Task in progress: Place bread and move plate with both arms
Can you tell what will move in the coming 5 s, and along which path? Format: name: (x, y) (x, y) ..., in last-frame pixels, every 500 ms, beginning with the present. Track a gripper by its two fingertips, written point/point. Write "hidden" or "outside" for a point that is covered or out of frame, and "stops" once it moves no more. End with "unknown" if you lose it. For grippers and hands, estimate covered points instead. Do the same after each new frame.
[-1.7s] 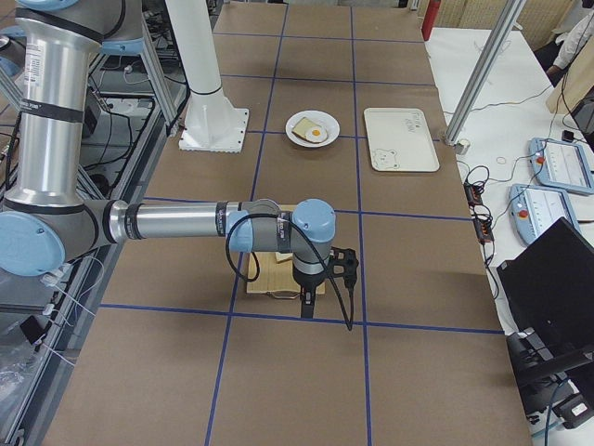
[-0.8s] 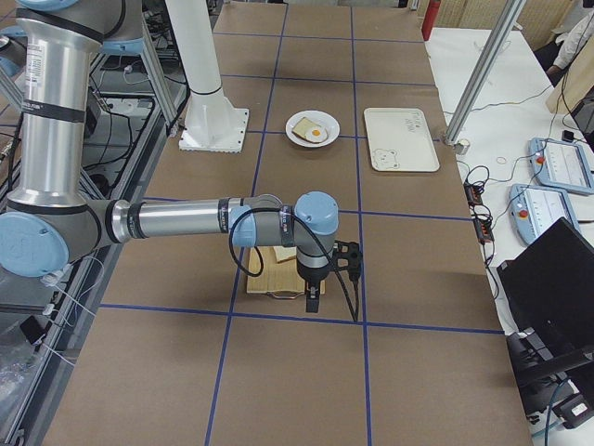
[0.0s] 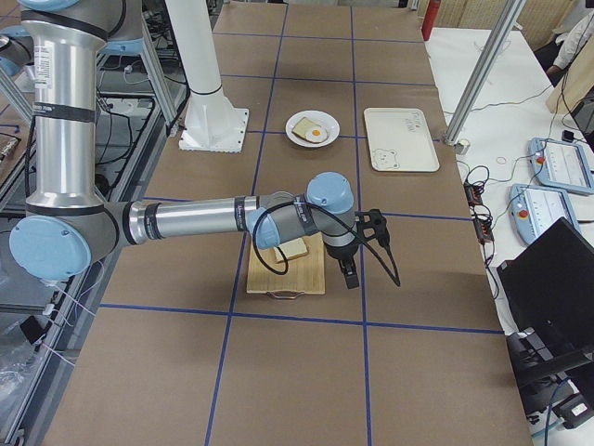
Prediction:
plain bread slice: (290, 247) (290, 247) (290, 247) (290, 247) (290, 247) (290, 247) (290, 247) (290, 247) (293, 240) (297, 230) (302, 219)
robot's right gripper: (343, 253)/(352, 283) (334, 230)/(339, 257) (313, 232)/(315, 257) (304, 234)/(306, 255) (298, 243)/(301, 261) (296, 246)/(298, 261) (296, 245)/(298, 257) (296, 251)/(297, 254) (295, 253)/(295, 254) (295, 246)/(295, 247) (308, 223)/(308, 224)

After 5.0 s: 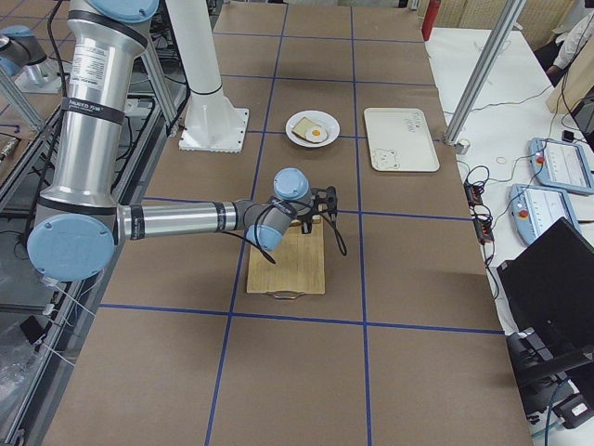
plain bread slice: (303, 218) (332, 171) (338, 144) (337, 124) (324, 124) (313, 124) (310, 126) stops
robot's left gripper: outside outside outside outside outside outside outside outside outside outside (346, 4)/(342, 5)
robot's right gripper: (310, 220)/(310, 221) (331, 181)/(331, 182) (343, 150)/(343, 151) (338, 130)/(338, 130) (319, 127)/(319, 127) (304, 133)/(304, 133) (306, 129)/(302, 141) (329, 131)/(323, 149) (352, 154)/(352, 173) (349, 208)/(356, 231) (313, 264)/(315, 294)

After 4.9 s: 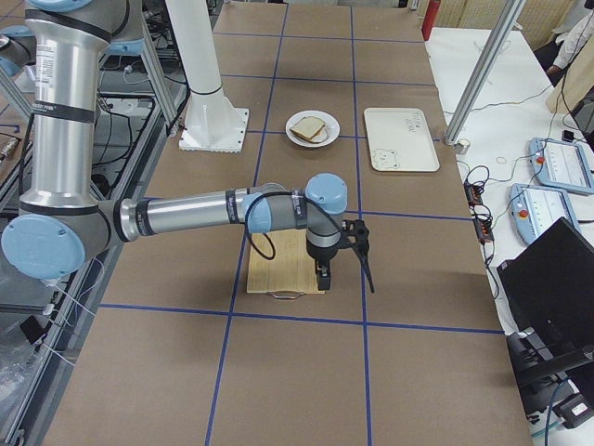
plain bread slice: (308, 127) (308, 127) (308, 127) (308, 127) (308, 127) (308, 127) (308, 128) (308, 128) (308, 129) (315, 124) (328, 120)
round white plate: (313, 128) (313, 128) (313, 128) (313, 128) (313, 128) (313, 128) (313, 129) (313, 129) (313, 130) (319, 125) (332, 121)
bread slice with fried egg: (309, 131) (309, 131) (309, 131) (309, 131) (309, 131) (309, 131) (309, 132) (309, 132) (309, 133) (316, 128) (329, 124)
robot's left gripper: outside/(343, 1) (341, 23)/(339, 23) (334, 54)/(334, 52) (329, 69)/(329, 67) (323, 92)/(324, 90) (317, 108)/(318, 106) (312, 113)/(313, 112) (306, 119)/(307, 118) (306, 120)/(307, 119) (305, 116)/(305, 115) (317, 111)/(318, 110)
robot's right gripper: (319, 256)/(323, 285) (302, 277)/(303, 309) stops

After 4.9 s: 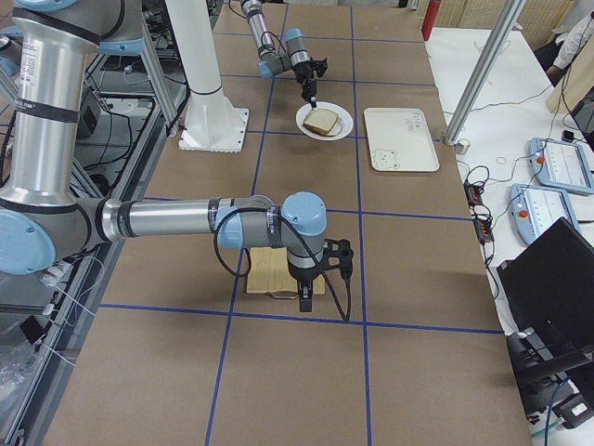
plain bread slice: (321, 120) (361, 122) (401, 123) (410, 126) (409, 129) stops
round white plate: (325, 121) (362, 122) (398, 124) (407, 127) (406, 130) stops
bread slice with fried egg: (322, 124) (360, 125) (397, 127) (406, 130) (405, 132) stops
robot's left gripper: (313, 112)/(313, 111) (351, 111)/(351, 110) (382, 117)/(383, 117) (387, 121)/(388, 121) (372, 118)/(380, 115) (360, 95)/(366, 97) (363, 56)/(361, 66) (374, 17)/(369, 30) outside/(369, 5) outside outside/(344, 1)

